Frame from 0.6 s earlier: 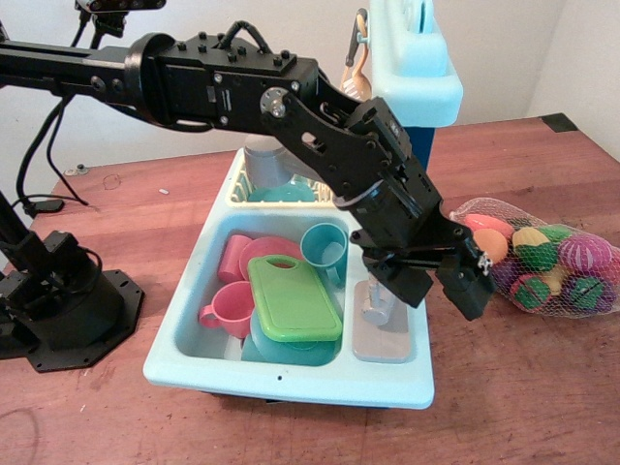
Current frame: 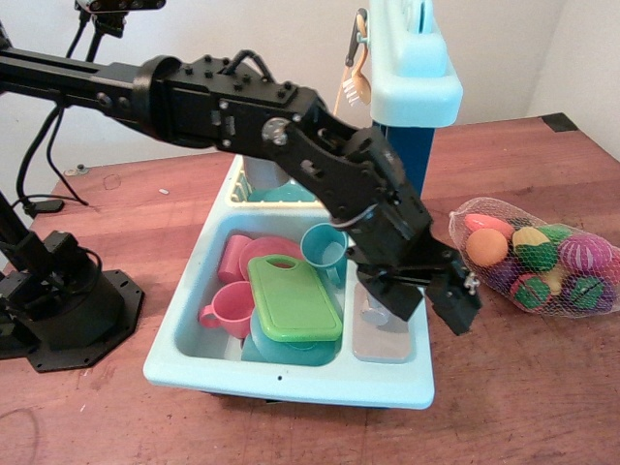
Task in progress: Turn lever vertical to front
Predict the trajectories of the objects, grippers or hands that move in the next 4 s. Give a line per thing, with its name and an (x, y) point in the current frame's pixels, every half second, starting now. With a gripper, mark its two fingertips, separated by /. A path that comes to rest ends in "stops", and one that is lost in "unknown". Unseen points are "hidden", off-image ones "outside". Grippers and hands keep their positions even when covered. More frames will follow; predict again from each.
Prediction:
grey faucet lever: (375, 301) (368, 305) (362, 308) stops
black robot gripper: (408, 317)/(458, 331) (376, 329)/(419, 342) (343, 342)/(381, 352) (283, 334)/(314, 342) (232, 320)/(260, 327) (226, 318)/(253, 325) stops

